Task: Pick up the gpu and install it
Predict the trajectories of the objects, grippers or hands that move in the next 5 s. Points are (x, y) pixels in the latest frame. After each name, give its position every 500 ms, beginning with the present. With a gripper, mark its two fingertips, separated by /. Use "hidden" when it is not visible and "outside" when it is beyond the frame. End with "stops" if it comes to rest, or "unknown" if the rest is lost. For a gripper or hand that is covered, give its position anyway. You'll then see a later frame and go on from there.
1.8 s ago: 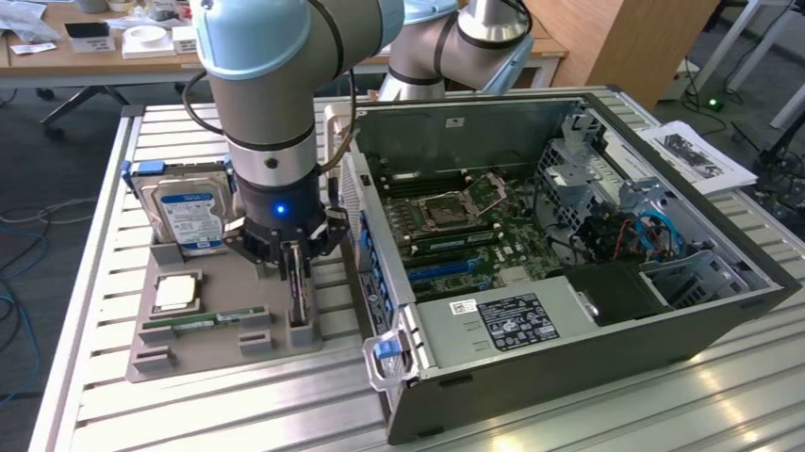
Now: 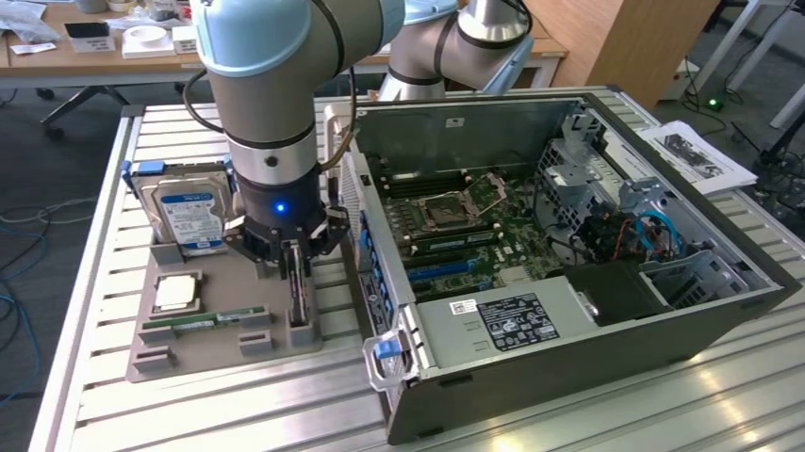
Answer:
graphics card with black cooler: (296, 279) (296, 279) (296, 279) (296, 279) (296, 279) (296, 279) (296, 279) (296, 279) (296, 273) (295, 266) (293, 256)
gripper: (307, 273)/(286, 275) (307, 273)/(286, 275) (304, 273)/(289, 275) (303, 273)/(289, 275) (303, 273)/(289, 275) (303, 273)/(289, 275) (303, 273)/(289, 275) (303, 273)/(289, 274) (303, 268)/(289, 270) (302, 259)/(287, 261) (301, 248)/(286, 250)

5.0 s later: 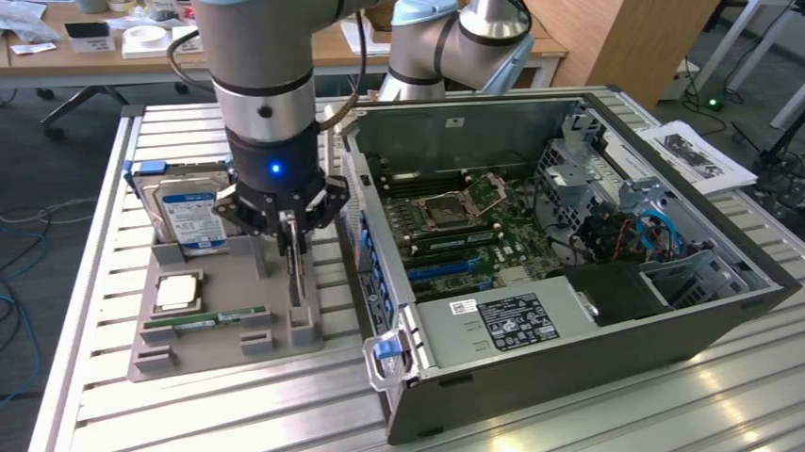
graphics card with black cooler: (293, 256) (291, 243) (290, 232) (288, 219) (287, 209) (286, 200) (285, 191) (283, 180) (282, 168) (280, 155) (280, 149)
gripper: (301, 248)/(286, 250) (299, 235)/(284, 237) (298, 222)/(282, 223) (296, 208)/(280, 210) (295, 198)/(278, 200) (294, 190)/(277, 192) (294, 184)/(276, 185) (293, 174)/(274, 175) (291, 162)/(273, 163) (290, 144)/(270, 146) (289, 144)/(270, 145)

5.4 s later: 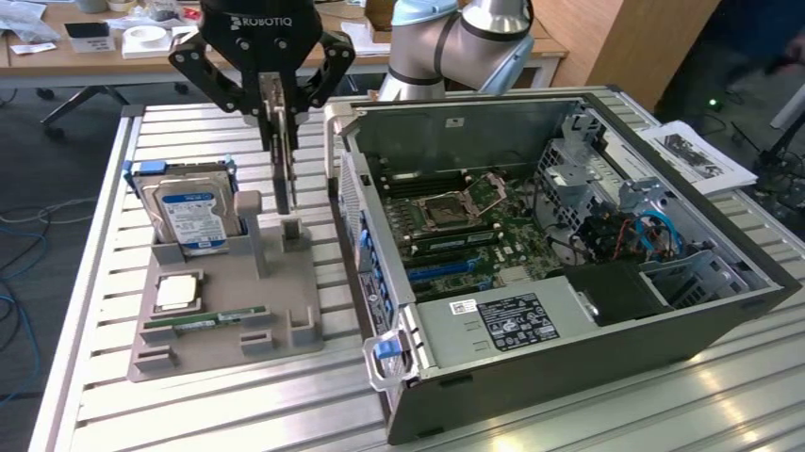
graphics card with black cooler: (280, 148) (291, 147) (303, 147) (317, 146) (332, 144) (348, 142) (364, 141) (380, 140) (396, 139) (413, 138) (429, 137)
gripper: (290, 144)/(271, 145) (298, 144)/(279, 145) (310, 142)/(291, 144) (323, 141)/(304, 142) (337, 140)/(319, 141) (353, 138)/(335, 139) (368, 137)/(350, 138) (384, 135)/(367, 136) (400, 134)/(383, 135) (417, 132)/(400, 133) (433, 130)/(416, 131)

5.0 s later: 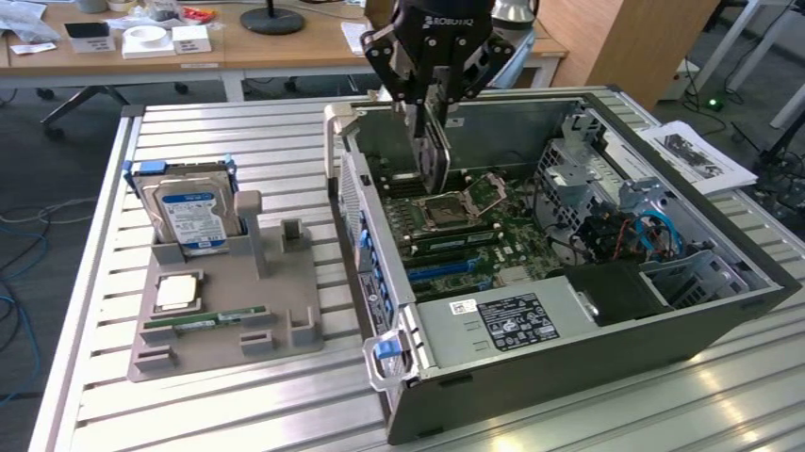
graphics card with black cooler: (429, 137) (446, 135) (462, 134) (478, 132) (492, 131) (506, 130) (519, 128) (533, 128) (545, 127) (555, 125) (561, 124)
gripper: (433, 130)/(416, 131) (449, 129)/(433, 130) (465, 127)/(449, 128) (479, 126)/(464, 127) (494, 124)/(479, 125) (508, 123)/(494, 124) (523, 122)/(509, 122) (537, 120)/(523, 121) (550, 119)/(536, 120) (562, 118)/(548, 119) (570, 117)/(556, 118)

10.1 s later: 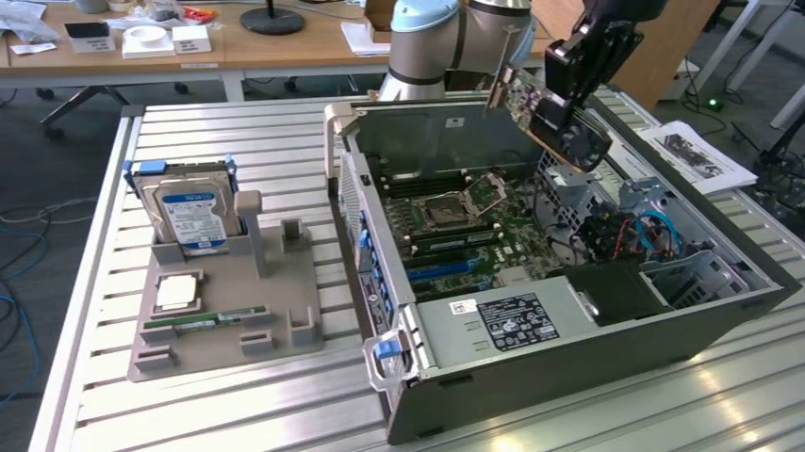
graphics card with black cooler: (556, 122) (553, 122) (551, 121) (548, 121) (546, 121) (544, 121) (543, 121) stops

